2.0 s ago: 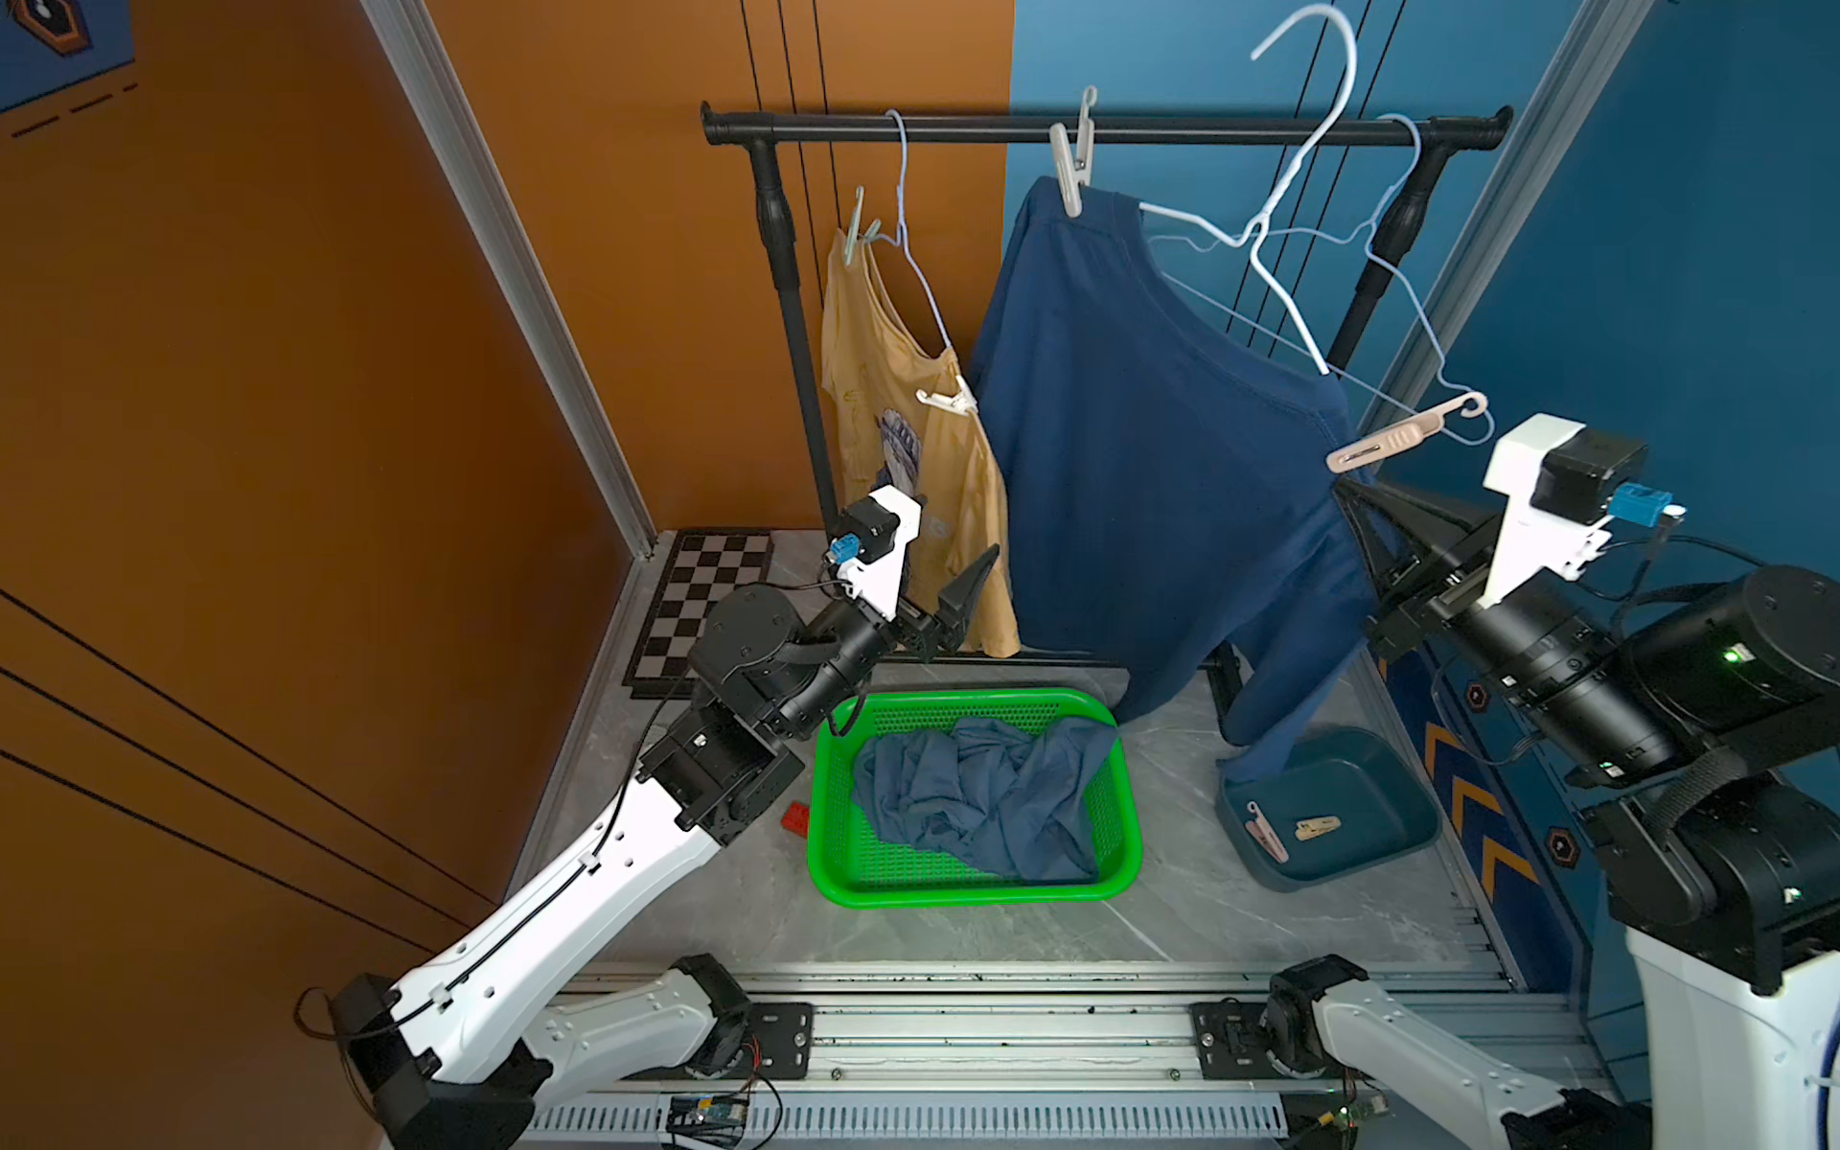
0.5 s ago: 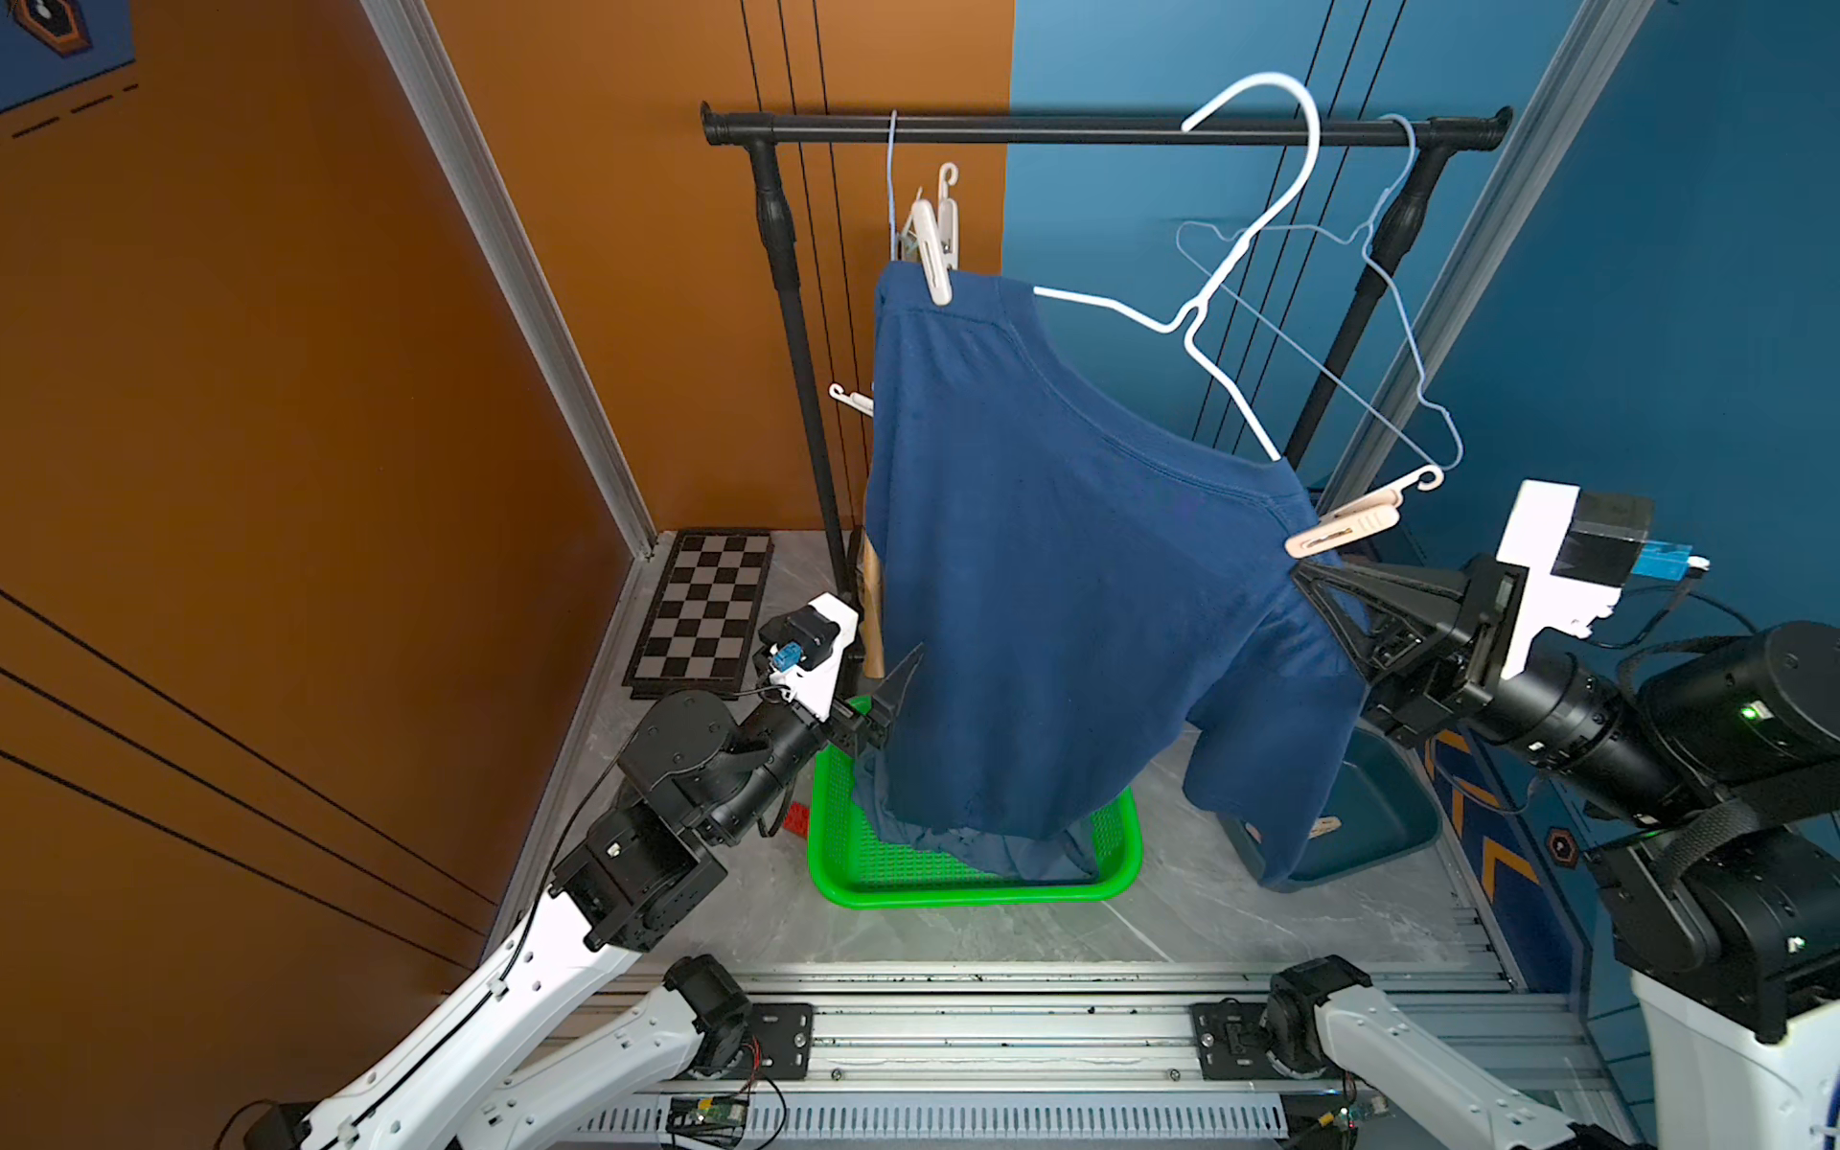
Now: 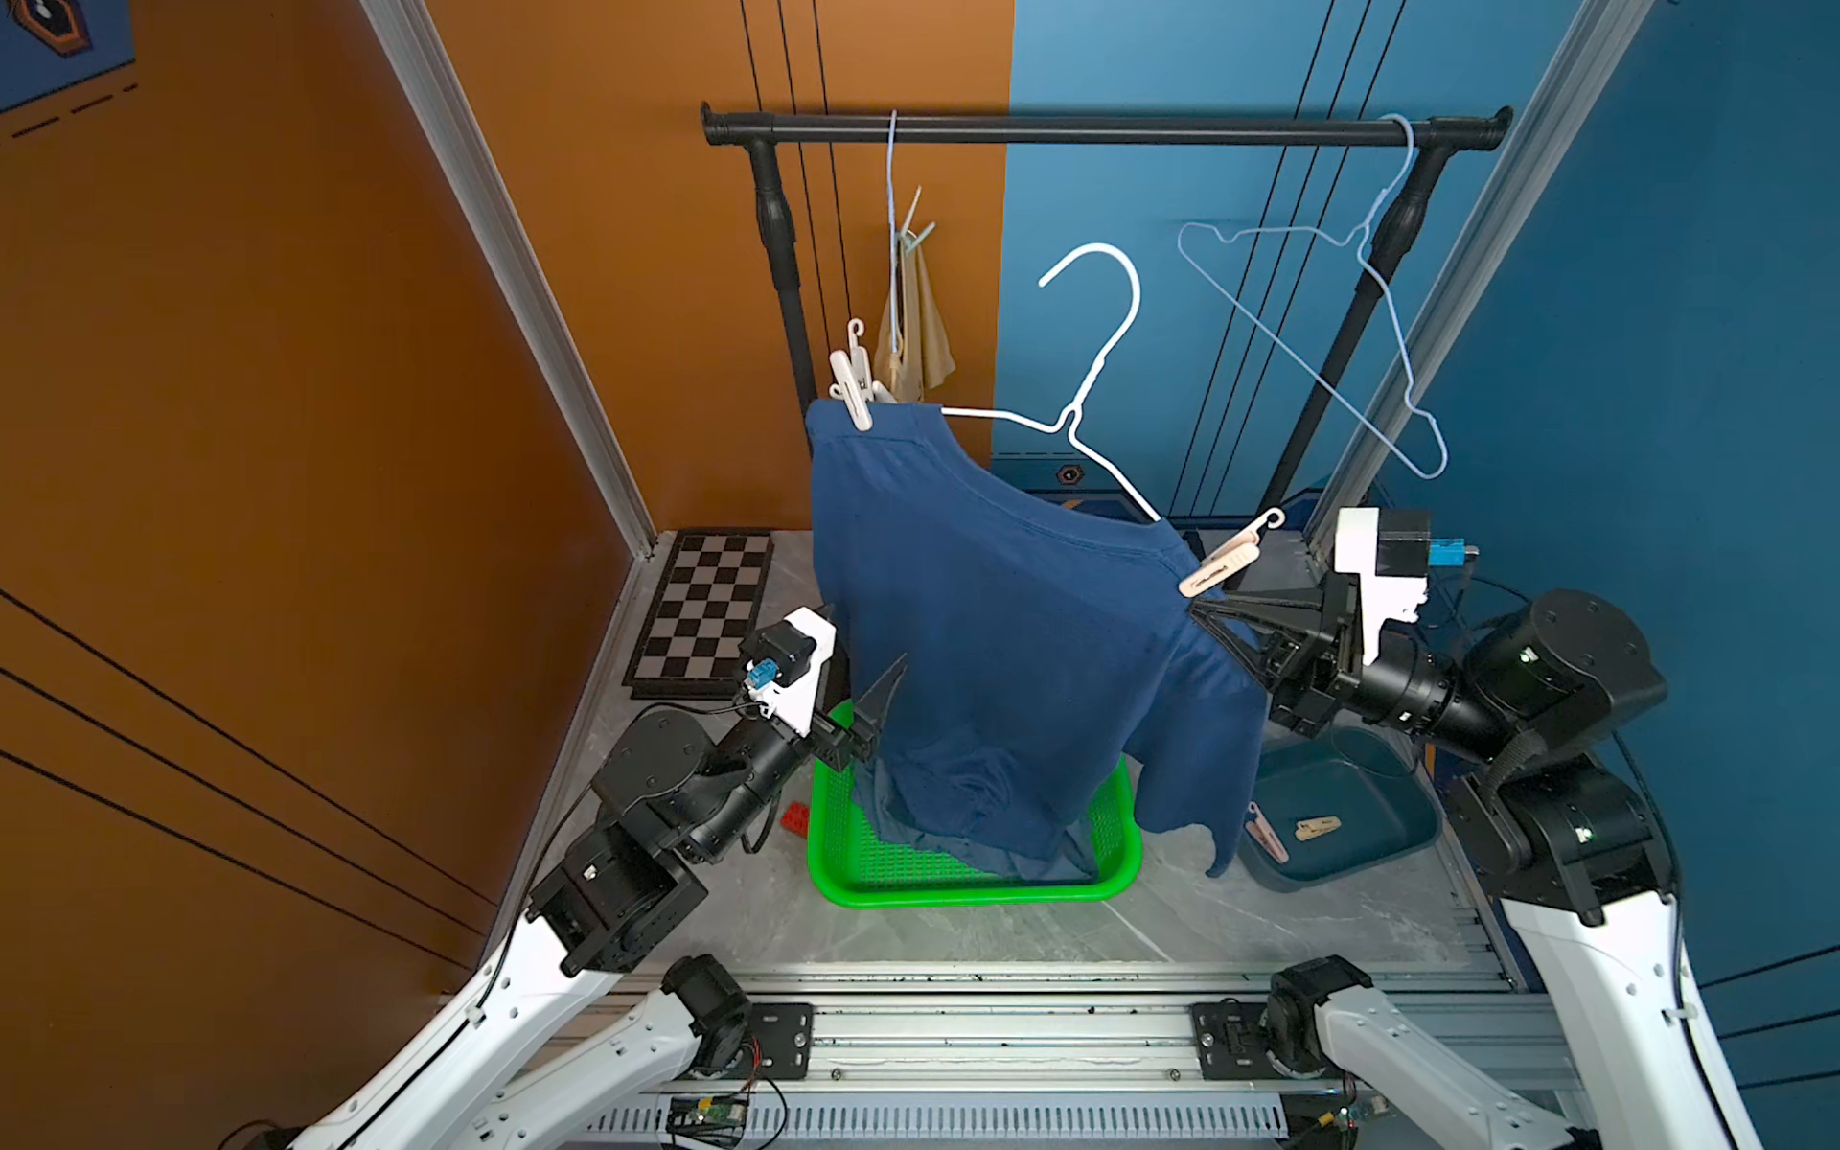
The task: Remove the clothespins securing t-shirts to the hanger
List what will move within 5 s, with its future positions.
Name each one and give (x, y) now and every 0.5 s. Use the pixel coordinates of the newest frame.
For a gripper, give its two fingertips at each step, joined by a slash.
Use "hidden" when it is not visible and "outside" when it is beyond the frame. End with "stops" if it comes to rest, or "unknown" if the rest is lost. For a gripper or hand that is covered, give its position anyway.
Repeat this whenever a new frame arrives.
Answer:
navy blue t-shirt: (1012, 632) (992, 684) (992, 727) (992, 770) (993, 770) (995, 772) (988, 777) stops
white wire hanger: (1070, 431) (1012, 523) (982, 591) (952, 658) (955, 660) (953, 663) (941, 671) (926, 685) (914, 699) stops
pink clothespin: (1222, 566) (1164, 612) (1127, 655) (1090, 699) (1088, 699) (1085, 708) (1074, 718) (1054, 730) (1037, 741) stops
white clothespin: (854, 388) (816, 500) (814, 572) (811, 644) (818, 640) (818, 638) (806, 643) (791, 655) stops
robot's left gripper: (835, 609)/(907, 658) (831, 628)/(901, 675) (847, 658)/(913, 704) (908, 644)/(963, 687) (944, 616)/(971, 634) (961, 619)/(963, 620) (950, 620)/(953, 623) (922, 635)/(926, 637) (916, 654)/(920, 656) stops
robot's right gripper: (1194, 601)/(1195, 599) (1146, 647)/(1147, 645) (1103, 696)/(1103, 693) (1083, 726)/(1084, 723) (1083, 728)/(1084, 725) (1083, 731)/(1084, 728) (1091, 758)/(1108, 697) (1093, 770)/(1108, 696) (1049, 778)/(1065, 706) (1029, 770)/(1049, 708) (1025, 751)/(1038, 713)

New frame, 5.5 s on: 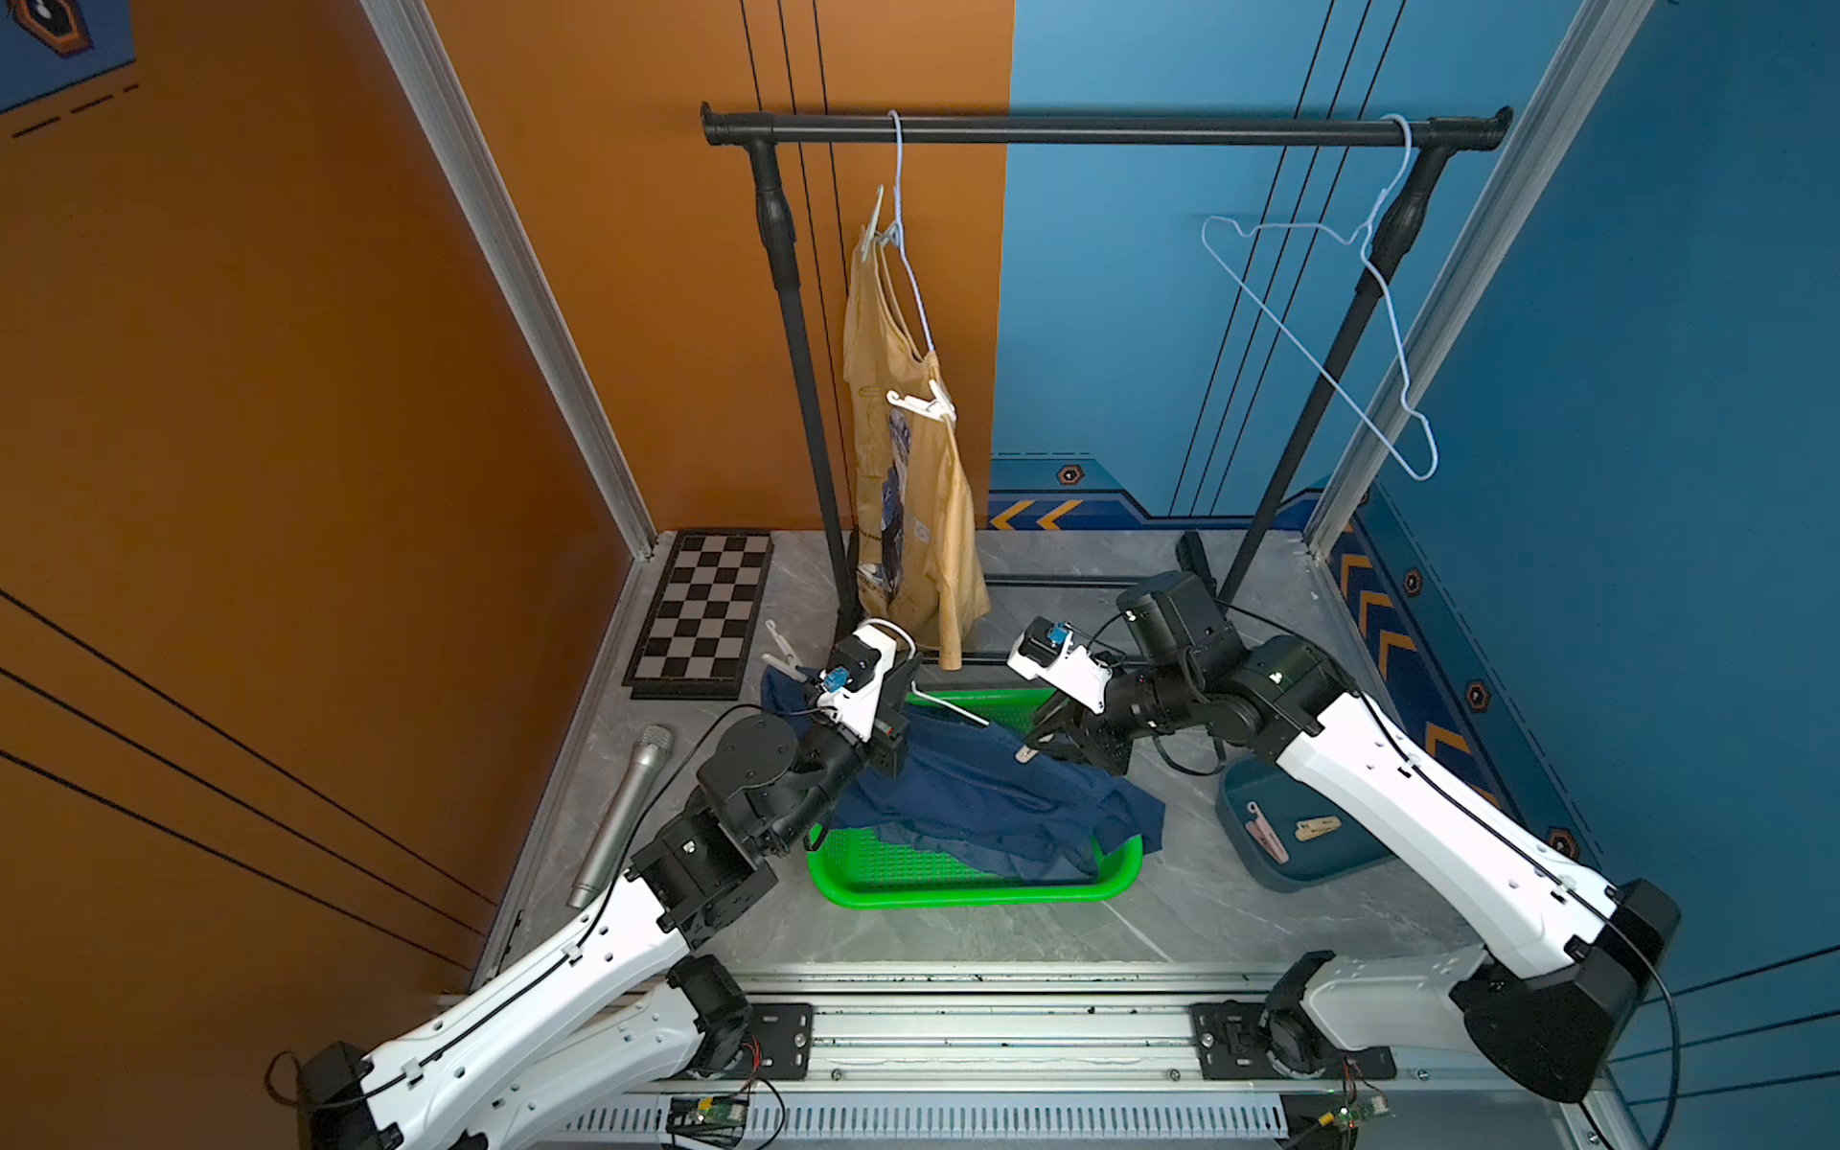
pink clothespin: (1035, 739) (1062, 723) (1127, 699) (1196, 696) (1261, 766) (1271, 798) stops
robot's right gripper: (1028, 741)/(1034, 723) (1057, 714)/(1064, 698) (1121, 698)/(1131, 684) (1184, 698)/(1197, 687) (1265, 767)/(1278, 754) (1289, 801)/(1302, 787) (1279, 814)/(1294, 796) (1272, 822)/(1292, 796) (1273, 803)/(1300, 769) (1234, 729)/(1268, 690) (1081, 719)/(1110, 673)

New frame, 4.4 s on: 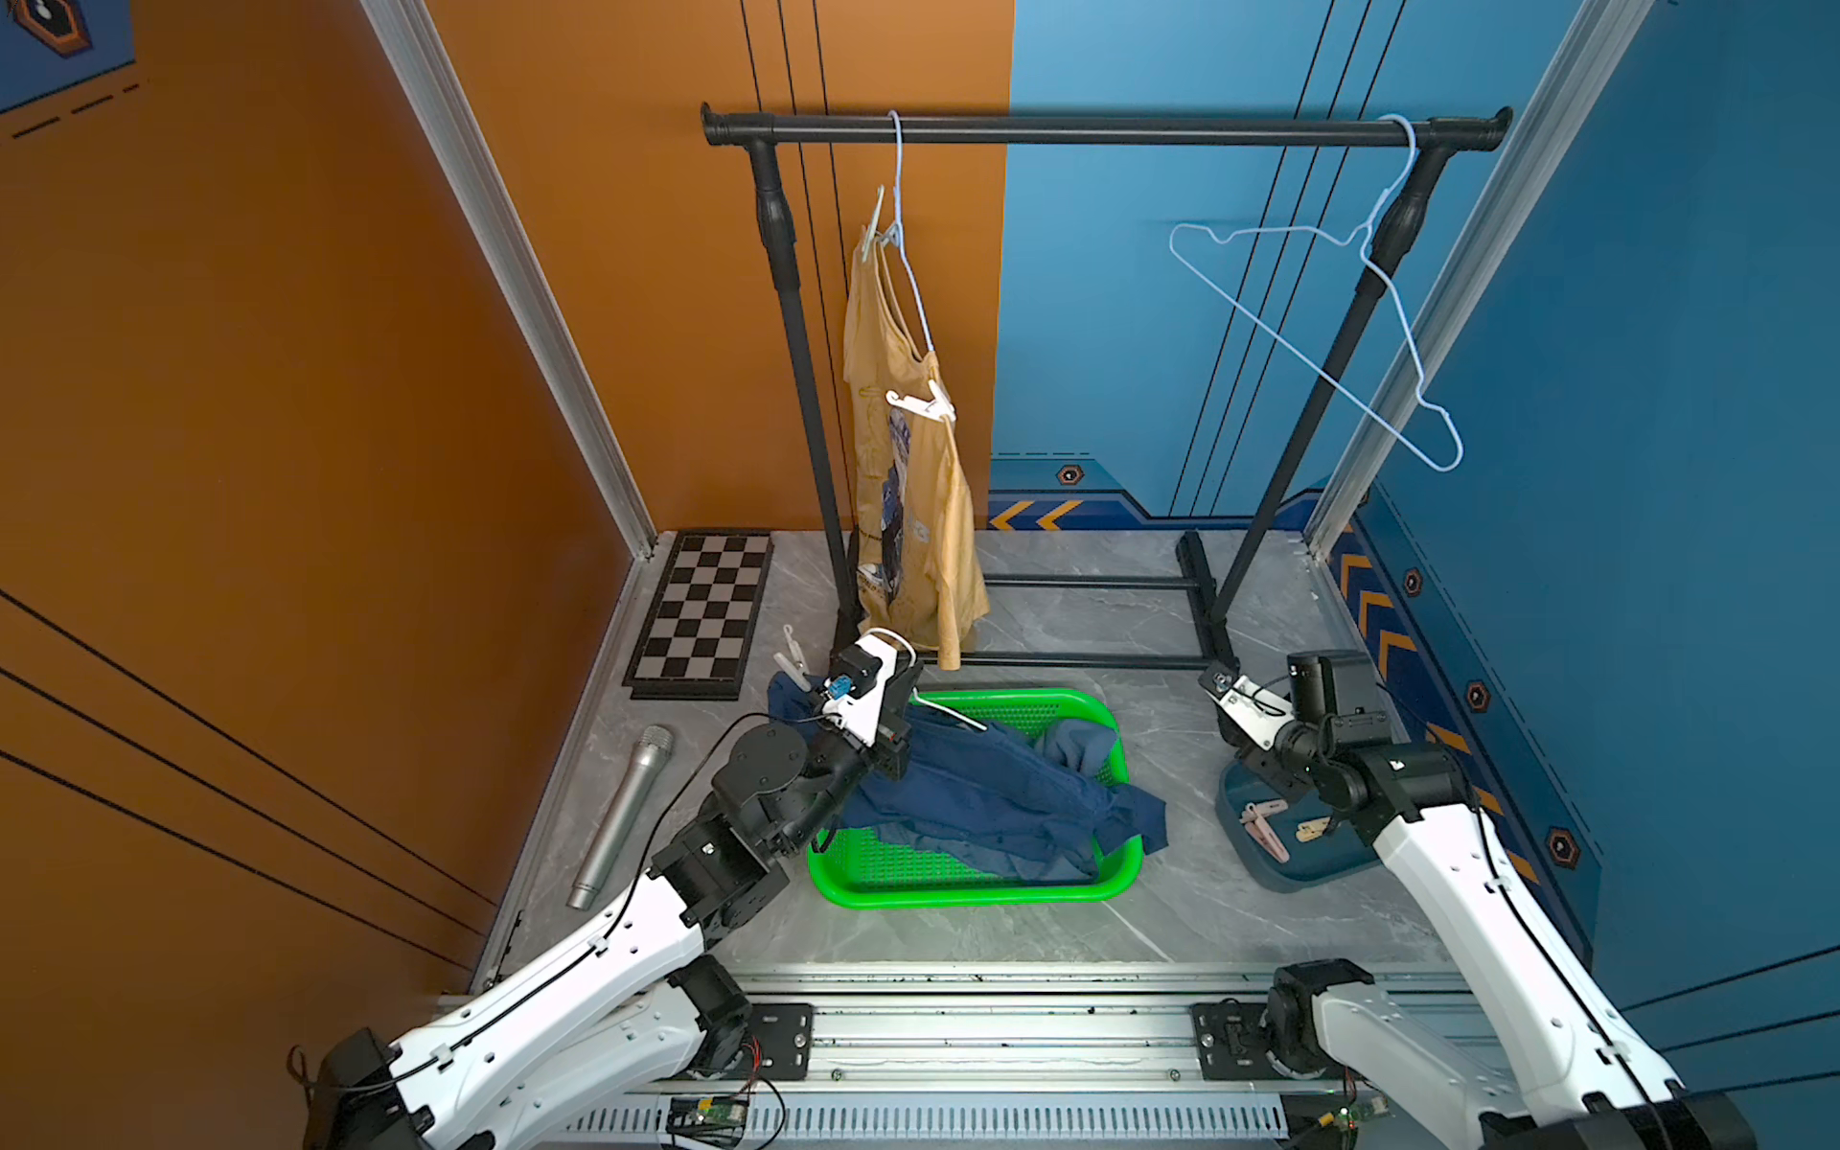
navy blue t-shirt: (972, 785) (977, 782) (977, 779) (977, 779) (977, 779) (985, 773) (993, 768) (1000, 762) (1012, 779) stops
white wire hanger: (914, 699) (926, 690) (938, 684) (939, 683) (940, 681) (961, 678) (982, 674) (1003, 670) (1015, 696) (1029, 710) (1026, 732)
white clothespin: (791, 667) (802, 658) (809, 654) (804, 656) (799, 658) (820, 655) (841, 653) (863, 650) (888, 696) (903, 713) (895, 740)
robot's left gripper: (916, 661)/(919, 663) (931, 648)/(934, 650) (951, 638)/(954, 640) (954, 643)/(957, 645) (952, 642)/(955, 644) (906, 634)/(961, 667) (855, 650)/(920, 696) (841, 655)/(904, 716) (868, 687)/(915, 767) (872, 713)/(903, 799) (861, 710)/(885, 788)
robot's right gripper: (1253, 748)/(1286, 711) (1111, 724)/(1141, 678) (995, 693)/(1017, 652) (933, 688)/(943, 660) (922, 673)/(922, 671) (930, 671)/(931, 669) (960, 645)/(961, 642) (986, 664)/(986, 660) (1005, 700)/(1005, 697) (1019, 717)/(1019, 713) (1014, 740)/(1014, 737)

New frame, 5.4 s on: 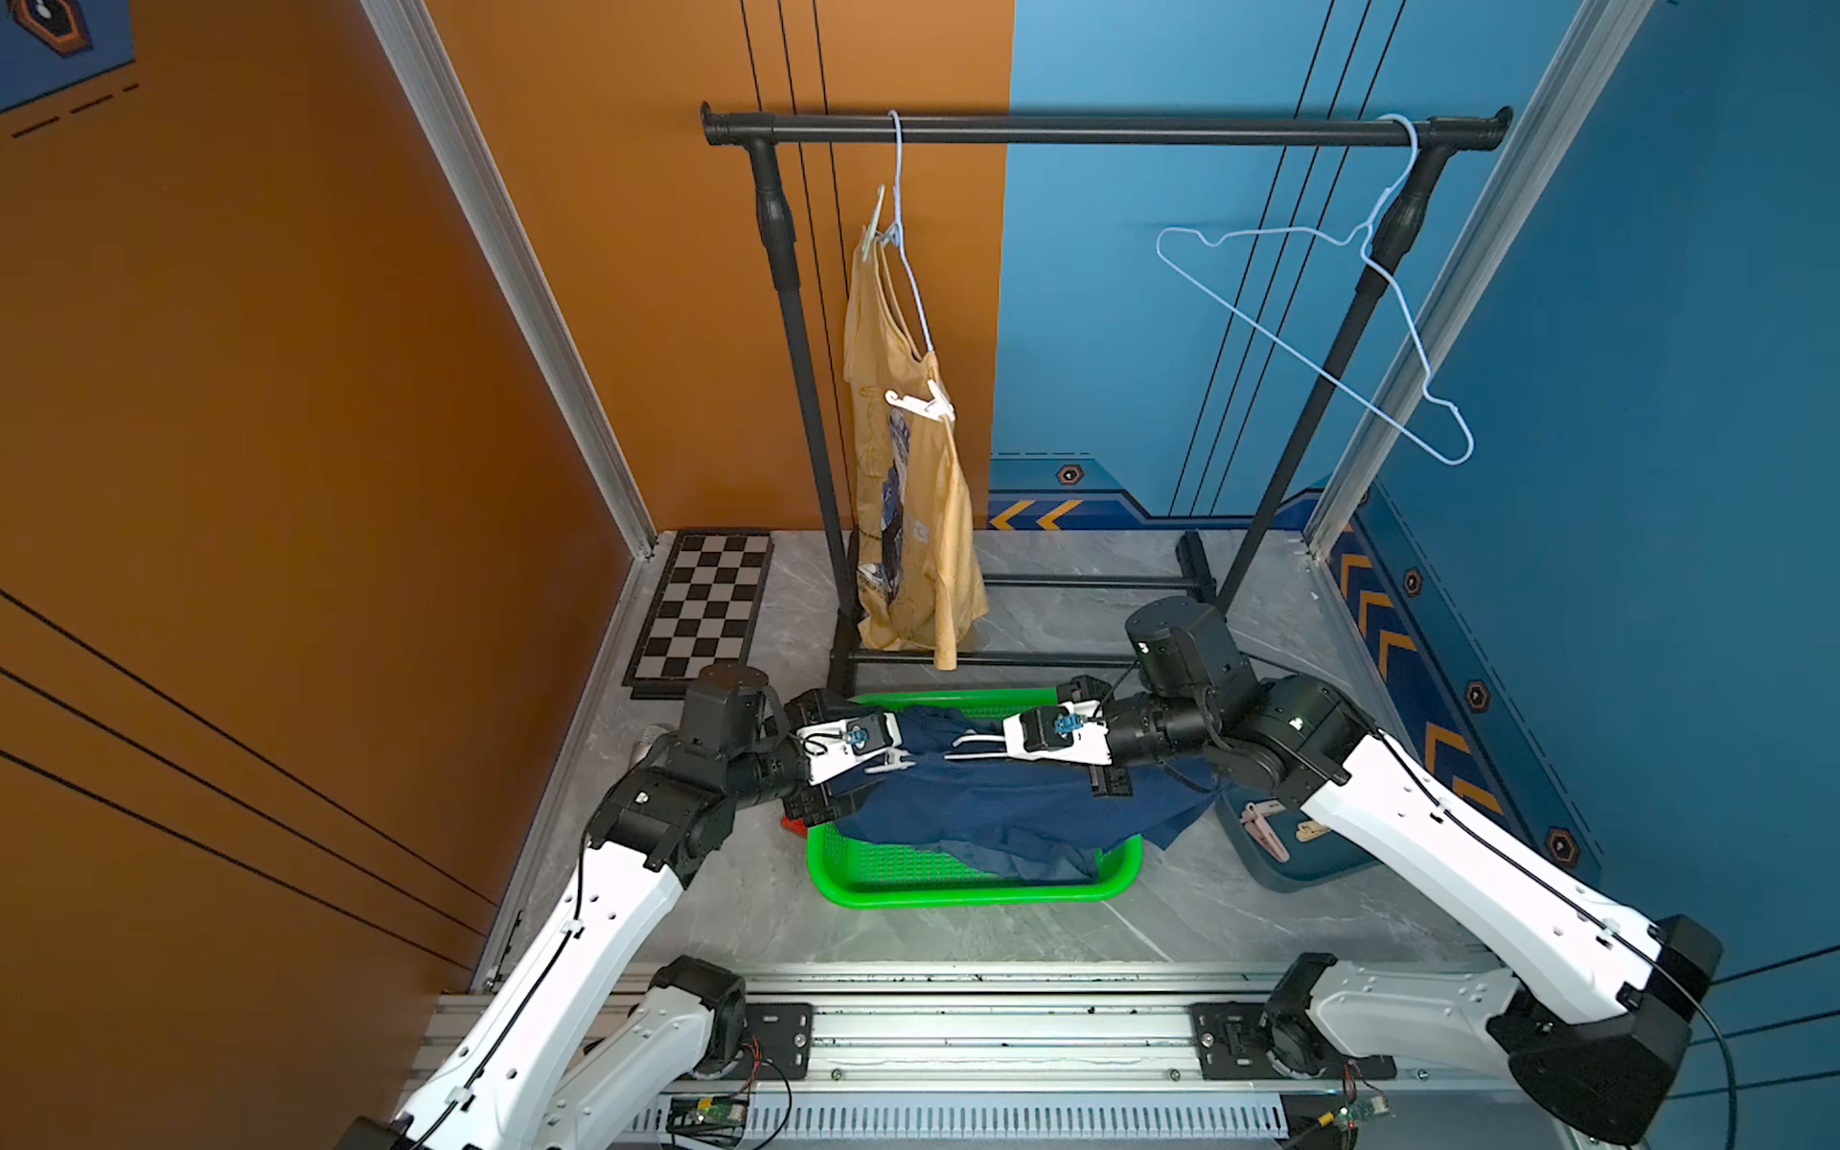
white wire hanger: (1024, 750) (1024, 747) (1024, 745) (1027, 740) (1034, 716) (1006, 693) (992, 696) (978, 698) (988, 687) stops
white clothespin: (888, 762) (888, 759) (888, 756) (885, 752) (884, 744) (892, 732) (893, 740) (894, 749) (906, 759) (922, 759) (935, 751)
robot's left gripper: (859, 710)/(879, 779) (877, 729)/(887, 775) (879, 739)/(885, 765) (878, 742)/(882, 760) (875, 737)/(879, 754) (880, 726)/(885, 743) (876, 743)/(882, 760) (882, 747)/(888, 764) (897, 760)/(902, 775) (912, 763)/(918, 777) (927, 757)/(933, 770)
robot's right gripper: (1009, 758)/(1008, 754) (1010, 754)/(1009, 750) (1010, 751)/(1009, 747) (1012, 747)/(1011, 743) (1020, 721)/(1019, 718) (968, 688)/(968, 684) (961, 702)/(961, 699) (960, 706)/(961, 704) (975, 711)/(983, 694) (998, 707)/(1015, 677) (1046, 707)/(1070, 670)

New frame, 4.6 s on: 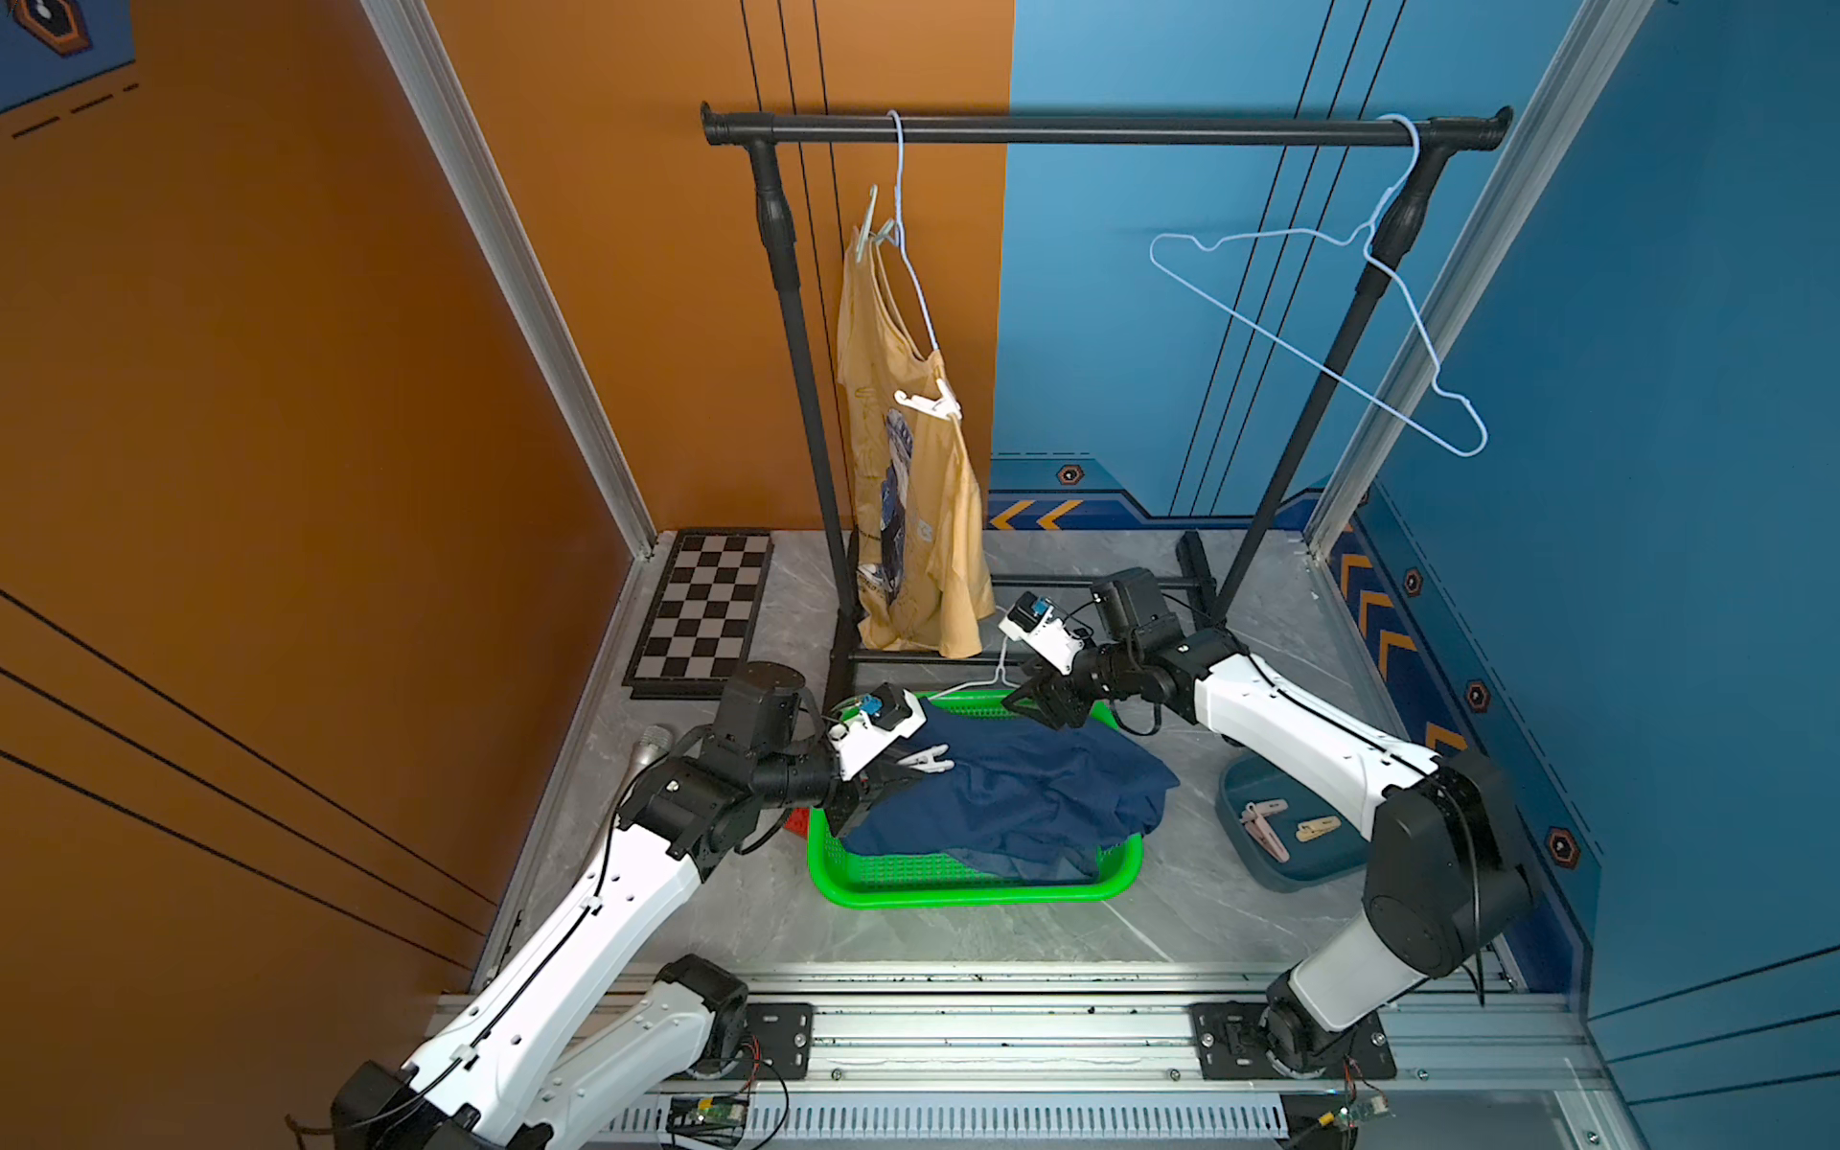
white clothespin: (926, 759) (938, 749) (949, 739) (955, 733) (957, 727) (957, 724) (966, 717) (980, 709) (1070, 701) (1187, 716) (1250, 758)
robot's left gripper: (916, 762)/(922, 776) (929, 752)/(935, 765) (941, 744)/(948, 756) (947, 739)/(955, 750) (950, 736)/(959, 746) (950, 733)/(961, 744) (940, 721)/(970, 753) (930, 695)/(966, 735) (972, 681)/(1010, 740) (1067, 685)/(1099, 756) (1143, 708)/(1167, 784)
robot's right gripper: (1006, 703)/(1024, 672) (1060, 708)/(1086, 667) (1045, 742)/(1068, 683) (981, 752)/(992, 697) (959, 739)/(964, 699) (955, 725)/(956, 714) (958, 724)/(958, 713) (997, 709)/(998, 698) (1086, 690)/(1091, 679) (1187, 688)/(1197, 680) (1251, 734)/(1261, 730)

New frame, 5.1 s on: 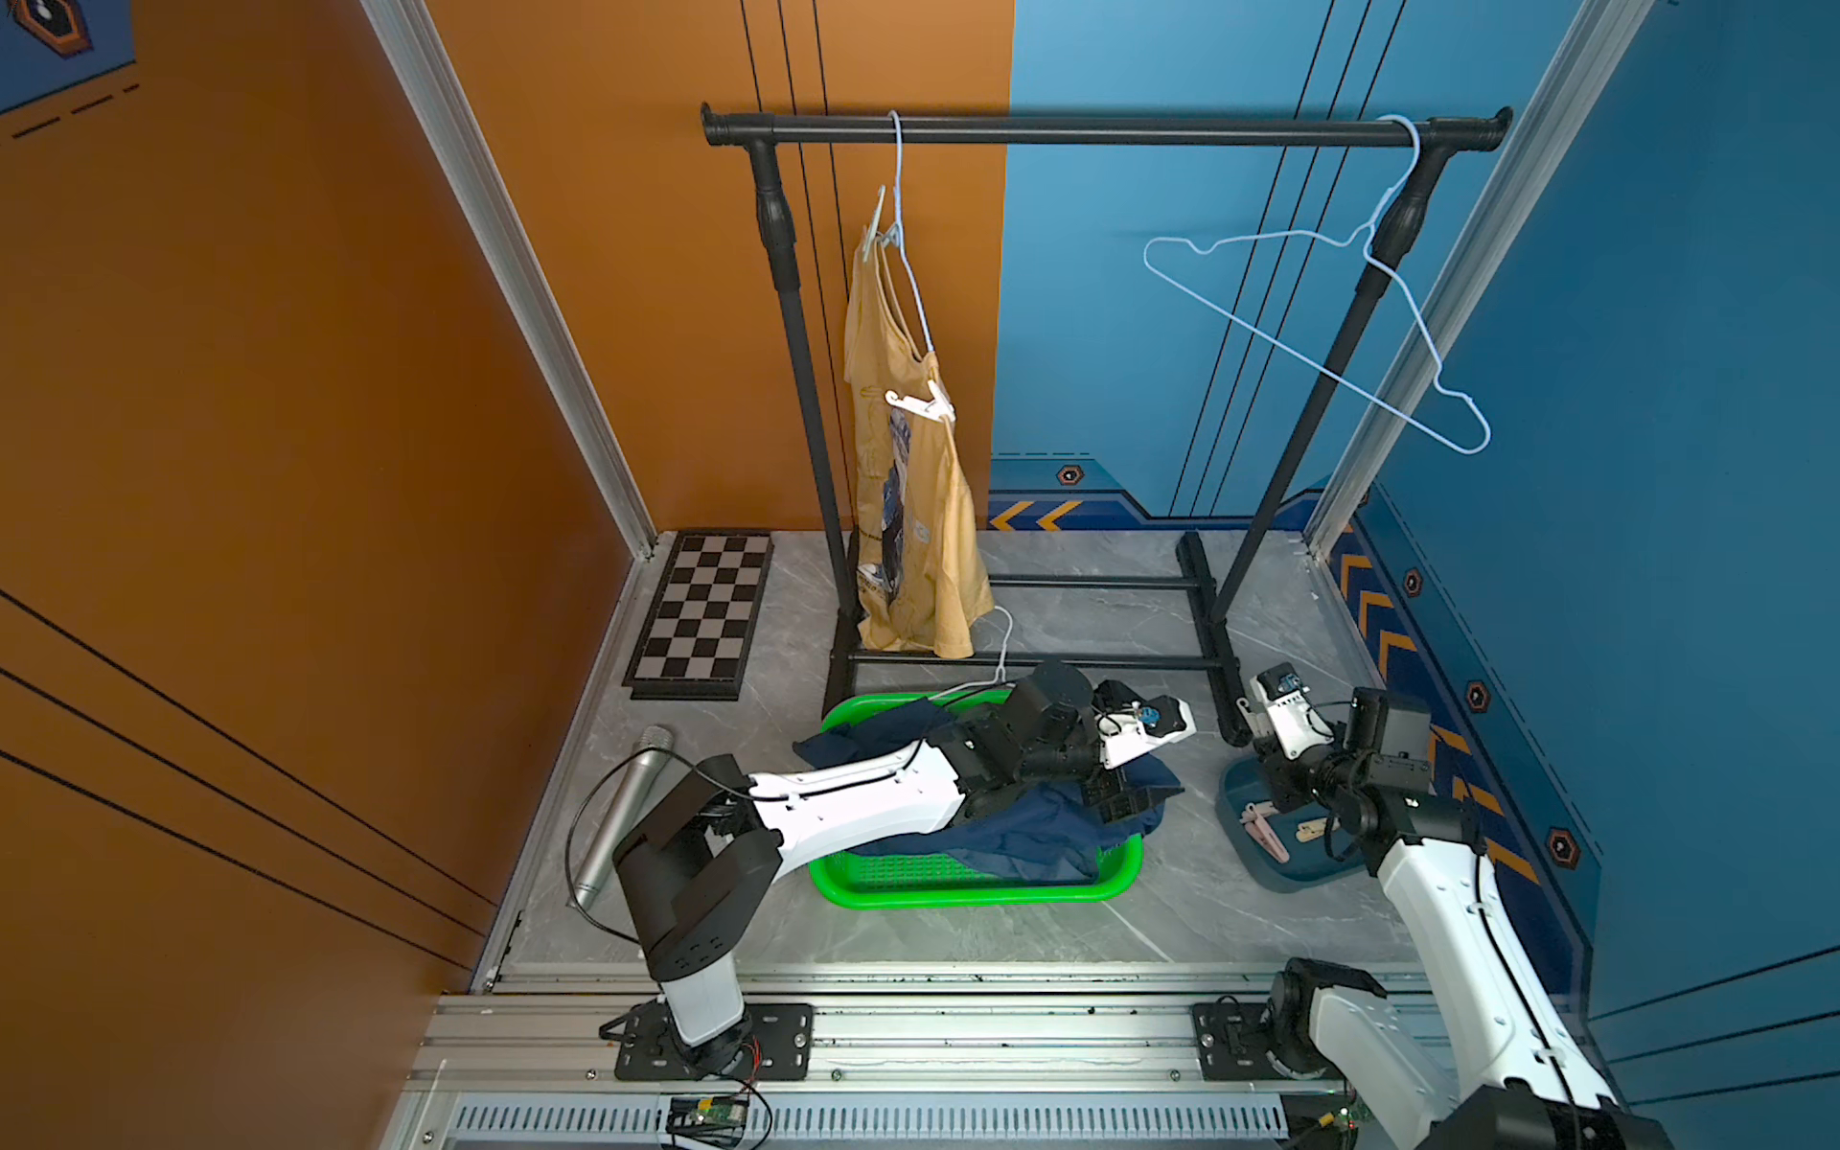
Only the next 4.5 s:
white clothespin: (1259, 768) (1262, 805) stops
robot's left gripper: (1159, 713)/(1181, 790) (1212, 755)/(1228, 834) (1220, 772)/(1235, 849) (1219, 768)/(1236, 845) (1189, 718)/(1213, 800) (1058, 683)/(1097, 751) (962, 674)/(1011, 729) (896, 679)/(952, 727) (866, 689)/(926, 733) (853, 689)/(914, 732)
robot's right gripper: (1257, 744)/(1267, 740) (1268, 798)/(1278, 794) (1264, 826)/(1273, 821) (1262, 822)/(1299, 805) (1239, 757)/(1306, 731) (1140, 708)/(1205, 693) (1031, 679)/(1078, 674) (972, 683)/(1007, 680) (963, 666)/(975, 667) (971, 658)/(973, 658)

